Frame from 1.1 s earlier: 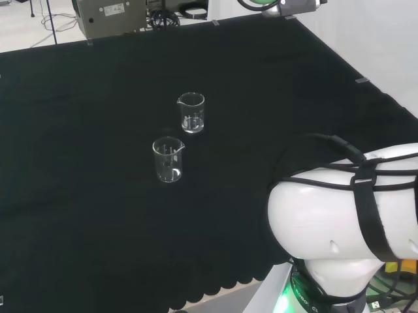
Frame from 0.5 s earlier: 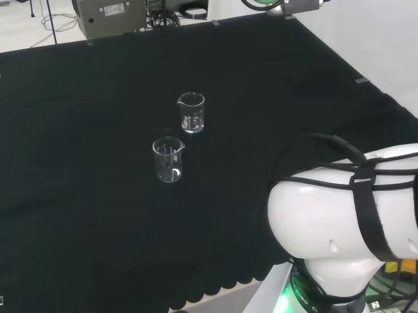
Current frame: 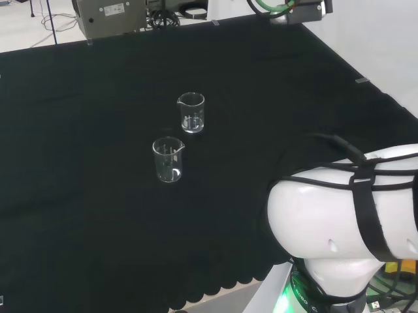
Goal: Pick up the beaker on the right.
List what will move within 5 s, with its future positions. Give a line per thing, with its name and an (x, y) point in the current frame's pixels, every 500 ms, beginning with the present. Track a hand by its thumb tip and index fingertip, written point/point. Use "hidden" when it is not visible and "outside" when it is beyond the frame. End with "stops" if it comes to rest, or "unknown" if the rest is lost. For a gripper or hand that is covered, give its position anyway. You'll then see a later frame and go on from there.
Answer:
black and white robot hand: outside outside outside (199, 57)/(204, 32) (199, 68)/(201, 42) (201, 78)/(200, 51) (200, 88)/(198, 62) (197, 99)/(194, 73) (194, 106)/(193, 78) (192, 111)/(191, 83) (191, 114)/(191, 85)

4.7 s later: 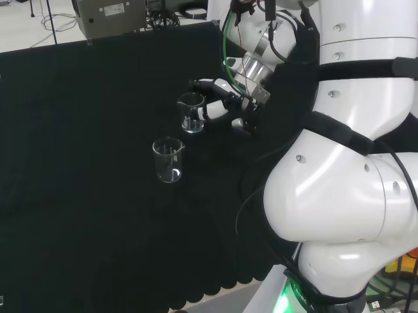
glass beaker with clear liquid: (192, 113) (192, 113) (192, 112) (192, 112) (192, 112) (192, 112) (192, 112) (192, 112) (191, 112) (191, 115) (193, 103)
black and white robot hand: (191, 113)/(191, 85) (190, 114)/(191, 85) (191, 114)/(192, 86) (193, 115)/(192, 86) (192, 115)/(191, 87) (190, 116)/(187, 88) (188, 116)/(185, 89) (187, 113)/(182, 96) (184, 117)/(181, 97) (183, 119)/(180, 102) (182, 107)/(180, 92)

